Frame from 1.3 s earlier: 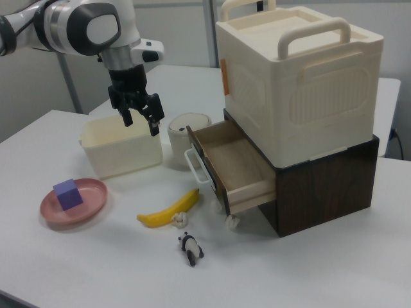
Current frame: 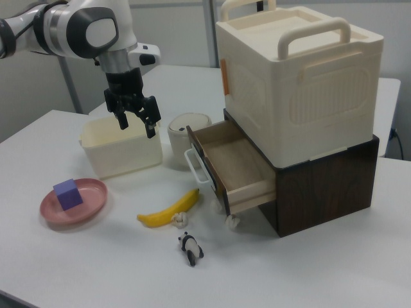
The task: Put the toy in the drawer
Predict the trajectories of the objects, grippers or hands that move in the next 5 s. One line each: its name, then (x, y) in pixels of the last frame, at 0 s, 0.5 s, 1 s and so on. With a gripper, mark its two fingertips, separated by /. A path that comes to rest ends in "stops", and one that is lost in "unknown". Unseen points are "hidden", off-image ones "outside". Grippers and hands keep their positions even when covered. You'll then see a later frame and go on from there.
toy panda: (191, 248) (191, 248) (191, 248) (191, 248) (191, 248) (191, 248) (191, 248) (191, 247) (189, 231) (179, 192) (181, 155)
gripper: (151, 136)/(127, 129) (152, 136)/(128, 129) (154, 136)/(130, 127) (149, 139)/(126, 131) (193, 175)/(159, 171) (198, 199)/(163, 207) (195, 220)/(162, 233) (203, 245)/(177, 259) (199, 238)/(185, 246) (184, 197)/(169, 204) (200, 145)/(185, 151)

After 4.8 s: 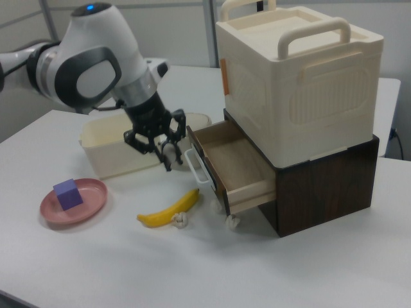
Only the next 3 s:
toy panda: (169, 153) (198, 159) (227, 166) (243, 169) stops
gripper: (179, 153)/(164, 159) (240, 145)/(225, 151) (250, 165)/(234, 170) (248, 148)/(221, 155) (195, 140)/(161, 140) (156, 154)/(132, 145) (149, 143)/(121, 138)

